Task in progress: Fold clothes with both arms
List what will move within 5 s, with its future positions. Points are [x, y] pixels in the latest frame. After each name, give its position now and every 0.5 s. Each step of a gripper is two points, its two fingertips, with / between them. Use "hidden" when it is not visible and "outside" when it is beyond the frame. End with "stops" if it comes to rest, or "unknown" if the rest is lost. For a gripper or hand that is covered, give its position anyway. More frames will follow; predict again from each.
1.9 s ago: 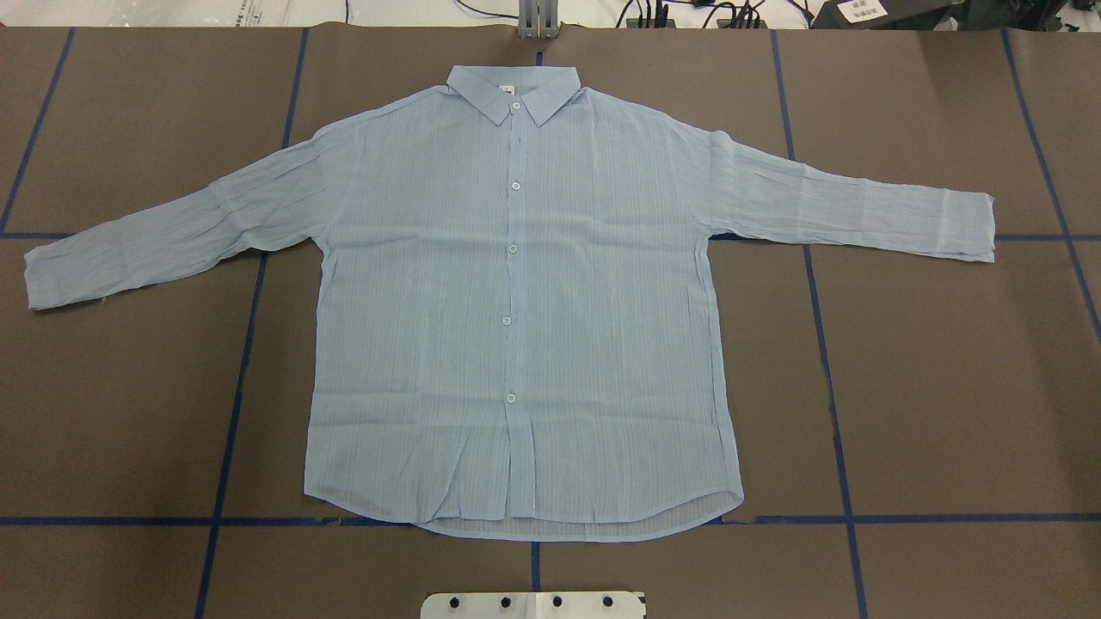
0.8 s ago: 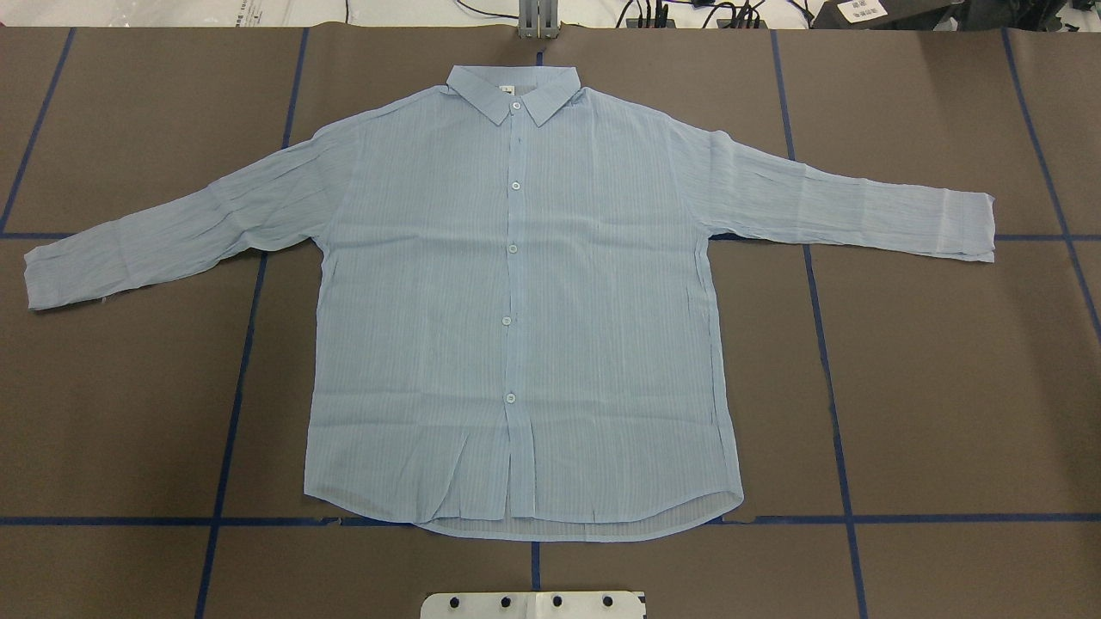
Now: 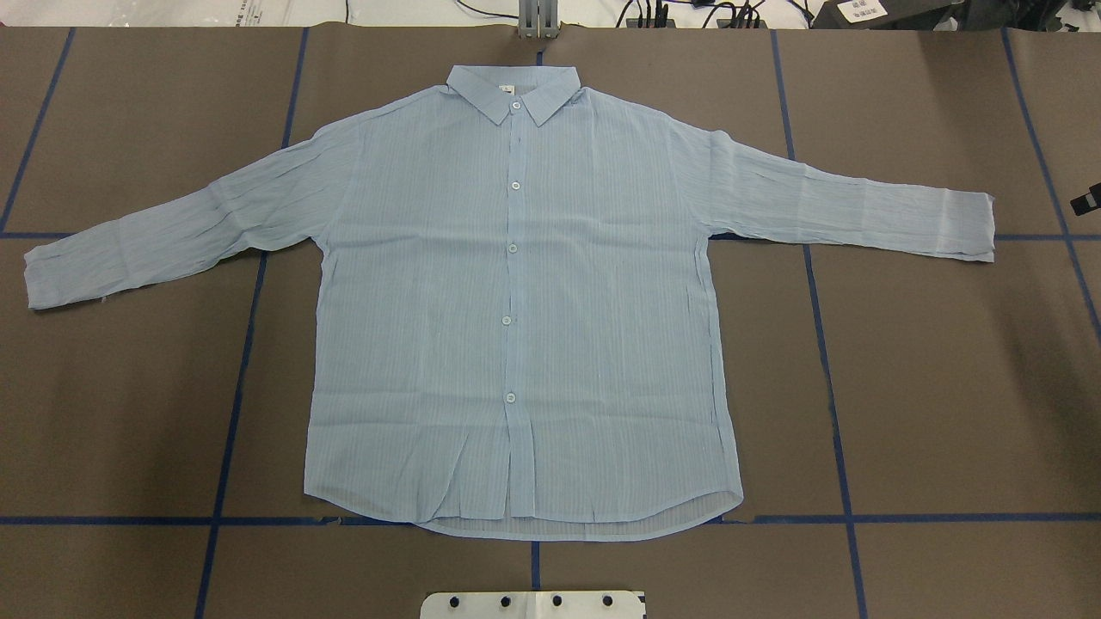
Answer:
light blue button-up shirt: [513, 296] [513, 296] [513, 296] [513, 296] [513, 296] [513, 296] [513, 296] [507, 297] [497, 299] [487, 301] [483, 302]
robot's right gripper: [1050, 214]/outside [1008, 227]/[1062, 217] [980, 240]/[1032, 231] [974, 247]/[1016, 239] [973, 249]/[1003, 243] [975, 249]/[994, 245] [977, 237]/[978, 236] [952, 195]/[953, 195] [820, 147]/[821, 147] [619, 151]/[620, 151] [517, 189]/[518, 188]

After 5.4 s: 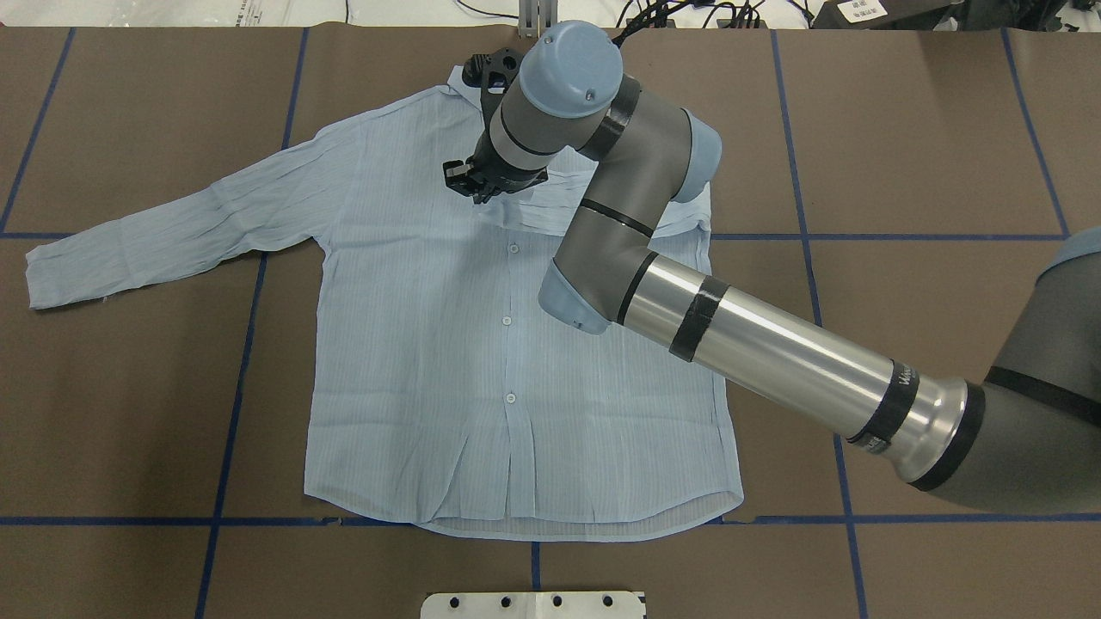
robot's left gripper: outside outside outside outside outside outside outside outside/[34, 262] outside/[52, 272] [14, 290]/[61, 277] [19, 290]/[59, 279]
robot's right gripper: [476, 198]/[478, 198] [456, 200]/[457, 200] [433, 205]/[435, 205] [407, 214]/[420, 212] [369, 219]/[430, 212] [410, 208]/[480, 206] [527, 195]/[601, 190] [604, 204]/[679, 194] stops

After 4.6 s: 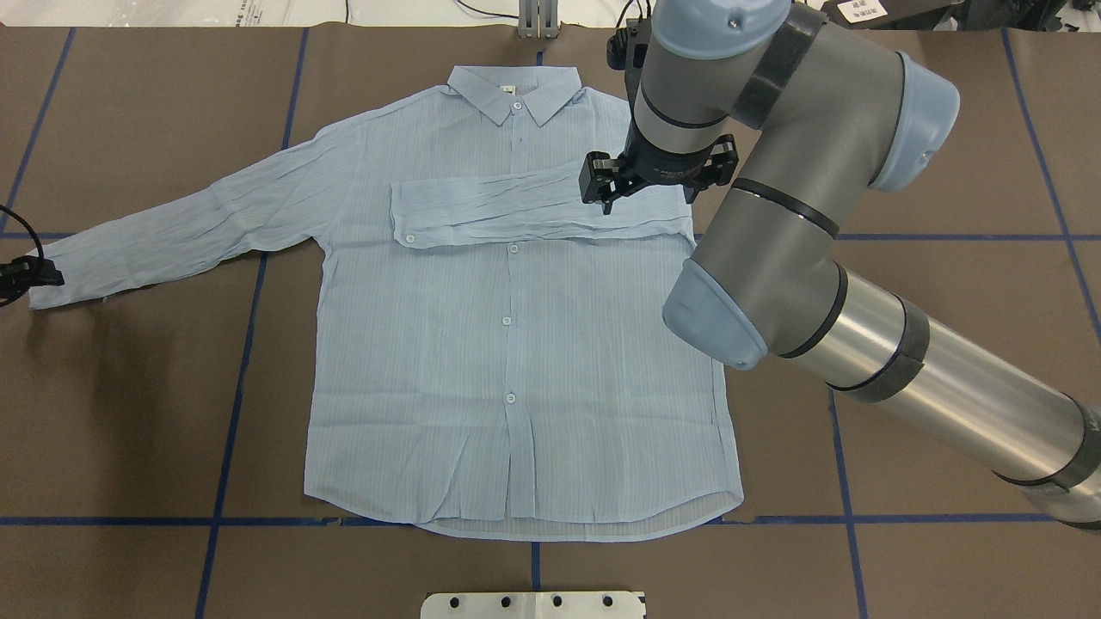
light blue button-up shirt: [478, 303] [478, 303] [478, 303] [478, 303] [478, 303] [478, 303] [479, 303] [484, 303] [494, 303] [503, 304] [514, 306]
robot's left gripper: [16, 289]/[60, 277] [19, 290]/[59, 279] [20, 291]/[56, 281] [18, 293]/[54, 283] [18, 294]/[53, 284] [22, 297]/[56, 288] [34, 295]/[53, 290] [58, 278]/[60, 278] [142, 210]/[143, 210] [248, 135]/[249, 134] [338, 65]/[339, 63]
robot's right gripper: [608, 208]/[683, 197] [605, 207]/[681, 197] [605, 210]/[680, 199] [601, 214]/[675, 204] [601, 215]/[675, 204] [601, 215]/[675, 204] [601, 214]/[675, 203] [607, 214]/[681, 203] [663, 222]/[737, 211] [734, 245]/[806, 230] [758, 261]/[830, 244]

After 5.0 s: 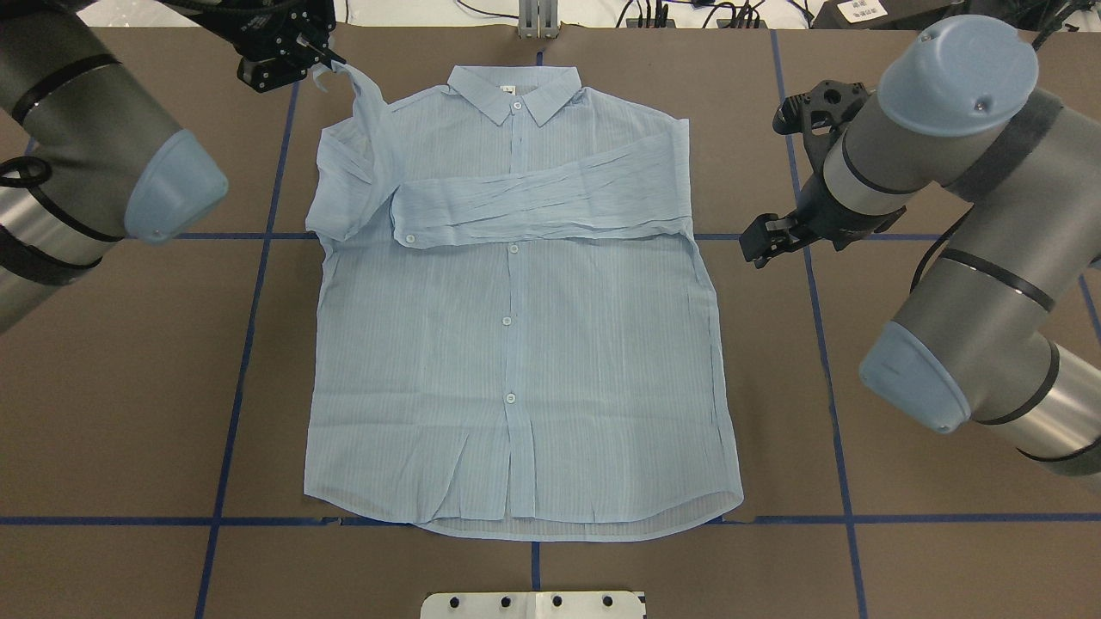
robot's left gripper: [338, 65]/[339, 64] [399, 79]/[400, 77] [424, 73]/[425, 72] [453, 104]/[454, 102] [537, 173]/[538, 172] [605, 226]/[613, 212] [584, 258]/[624, 208] [492, 277]/[543, 237] [371, 308]/[432, 282] [346, 320]/[409, 295] [348, 325]/[411, 300]
robot's right gripper: [758, 261]/[830, 244] [758, 262]/[830, 246] [757, 262]/[829, 246] [757, 262]/[829, 245] [756, 261]/[829, 245] [754, 262]/[826, 246] [754, 264]/[824, 248] [704, 321]/[774, 313] [654, 413]/[722, 405] [684, 439]/[749, 431] [698, 451]/[763, 444]

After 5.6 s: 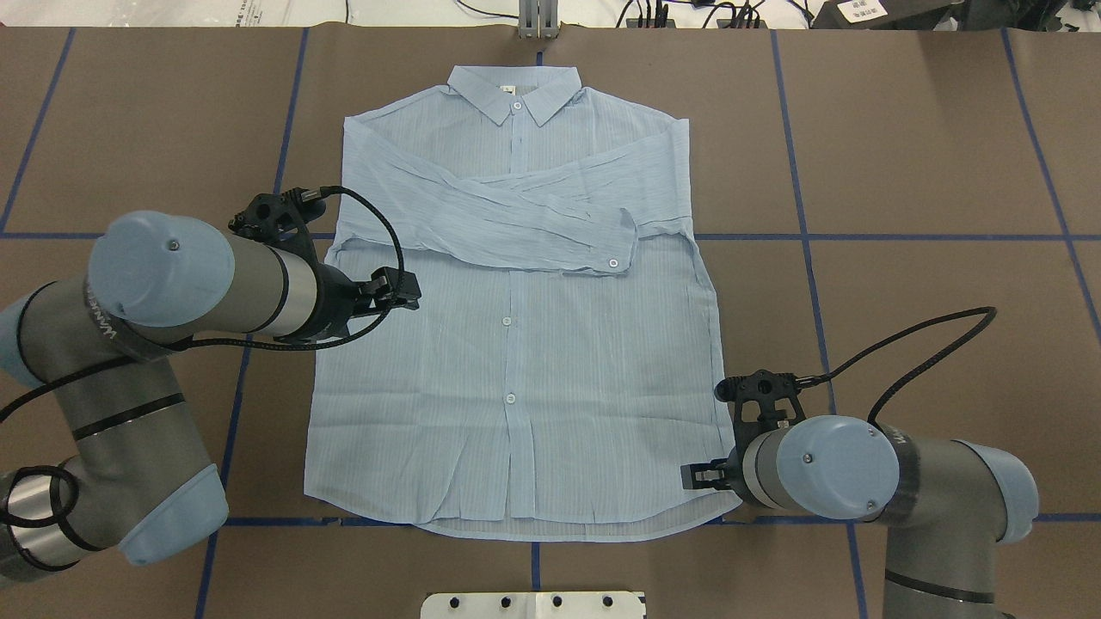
robot's left gripper: [349, 326]/[412, 301] [351, 325]/[414, 300] [353, 324]/[416, 299] [355, 324]/[418, 299] [356, 324]/[419, 299] [355, 325]/[418, 300] [346, 333]/[409, 309] [309, 422]/[374, 399] [306, 490]/[368, 471] [304, 501]/[356, 486] [296, 497]/[344, 484]
robot's right gripper: [698, 475]/[760, 469] [704, 479]/[752, 475] [716, 479]/[745, 476] [721, 480]/[751, 477] [724, 483]/[747, 482] [733, 487]/[733, 487] [722, 484]/[722, 484] [703, 478]/[703, 478] [690, 475]/[690, 475] stops

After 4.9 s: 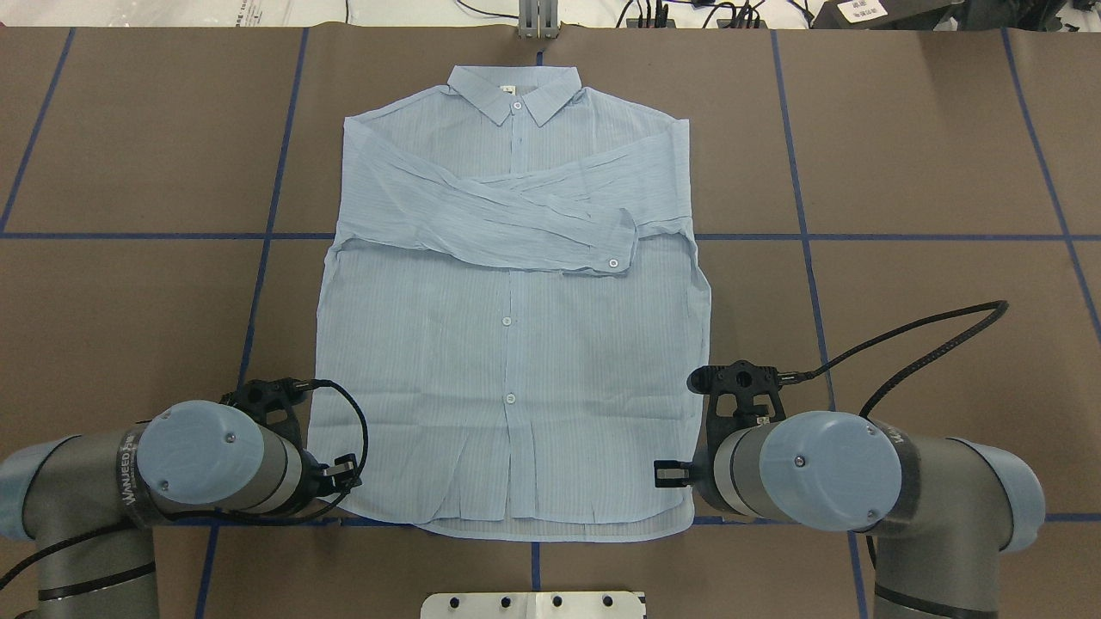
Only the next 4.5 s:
robot's left gripper: [297, 498]/[345, 484] [299, 493]/[339, 481] [298, 479]/[334, 467] [297, 480]/[332, 469] [301, 480]/[332, 471] [313, 477]/[325, 473] [320, 468]/[321, 468] [315, 439]/[316, 439] [305, 423]/[306, 423] [305, 423]/[306, 423]
robot's right gripper: [688, 474]/[688, 474] [689, 474]/[689, 474] [690, 472]/[690, 472] [691, 472]/[691, 472] [692, 471]/[692, 471] [693, 467]/[693, 467] [692, 461]/[692, 461] [697, 435]/[697, 435] [704, 415]/[704, 415] [709, 408]/[709, 408]

